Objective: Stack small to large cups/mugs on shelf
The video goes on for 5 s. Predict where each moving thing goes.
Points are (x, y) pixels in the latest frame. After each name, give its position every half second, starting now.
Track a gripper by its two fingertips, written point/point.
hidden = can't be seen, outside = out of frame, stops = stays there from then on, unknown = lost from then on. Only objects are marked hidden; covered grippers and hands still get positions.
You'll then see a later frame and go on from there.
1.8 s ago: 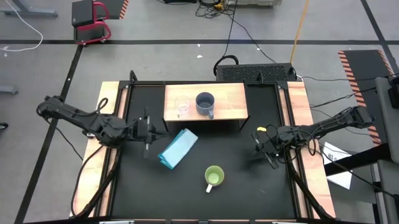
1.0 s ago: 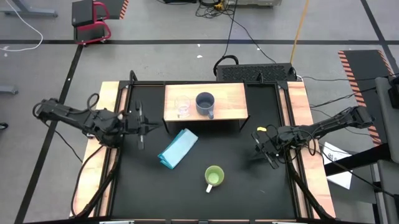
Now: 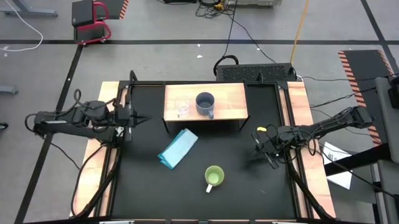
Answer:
left gripper: (152, 117)/(152, 118) (155, 125)/(155, 126) (159, 132)/(159, 134) (161, 138)/(161, 140) stops
right gripper: (250, 158)/(251, 159) (250, 158)/(251, 159) (250, 158)/(251, 159) (250, 158)/(250, 159) (248, 156)/(249, 157) (243, 157)/(243, 159) (235, 161)/(235, 163) (229, 165)/(230, 166) (228, 165)/(229, 167) (219, 164)/(224, 170) (216, 164)/(221, 170)

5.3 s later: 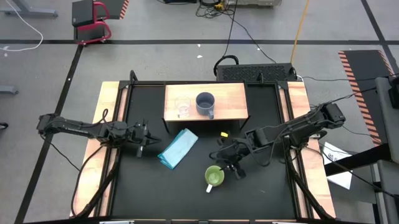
right gripper: (213, 164)/(220, 170) (213, 164)/(220, 171) (212, 164)/(219, 171) (211, 165)/(218, 172) (210, 165)/(216, 173) (207, 162)/(213, 171) (205, 163)/(210, 172) (208, 163)/(213, 171) (210, 163)/(215, 171) stops

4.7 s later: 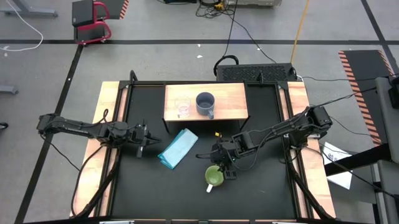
green and white mug: (214, 177) (214, 177) (214, 177) (215, 177) (218, 177) (218, 177) (216, 172) (216, 169) (220, 164) (226, 160) (228, 154)
right gripper: (213, 162)/(218, 170) (213, 162)/(217, 170) (213, 163)/(216, 170) (213, 164)/(216, 169) (214, 166)/(216, 167) (214, 166)/(216, 167) (214, 160)/(216, 162) (216, 157)/(217, 159) (220, 151)/(221, 153) (225, 147)/(226, 149) (228, 141)/(229, 143)

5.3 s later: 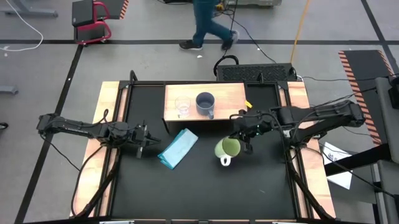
green and white mug: (228, 149) (231, 143) (233, 133) (233, 123) (234, 113) (235, 107) (234, 105) (233, 104) (233, 103) stops
right gripper: (228, 136)/(229, 138) (232, 130)/(232, 132) (233, 121)/(234, 123) (233, 111)/(233, 113) (233, 101)/(234, 103) (235, 94)/(236, 96) (234, 93)/(235, 94) (232, 92)/(233, 94) (231, 92)/(233, 93) (230, 90)/(232, 94) (233, 91)/(235, 96)

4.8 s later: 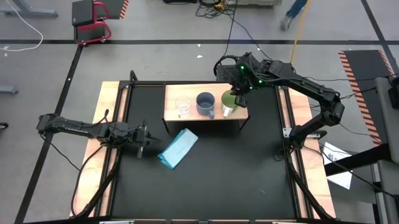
left gripper: (161, 141)/(161, 142) (162, 138)/(162, 139) (162, 136)/(162, 137) (162, 133)/(162, 135) (162, 131)/(162, 133) (162, 132)/(162, 133) (162, 131)/(162, 132) (162, 131)/(162, 133) (160, 134)/(160, 136) (158, 133)/(158, 134) (160, 129)/(160, 130)
right gripper: (229, 89)/(231, 95) (241, 94)/(243, 99) (253, 99)/(255, 103) (262, 106)/(264, 108) (257, 120)/(258, 121) (252, 117)/(252, 119) (248, 123)/(248, 124) (248, 137)/(248, 138) (250, 147)/(251, 148) (248, 144)/(249, 145) (247, 141)/(247, 142)

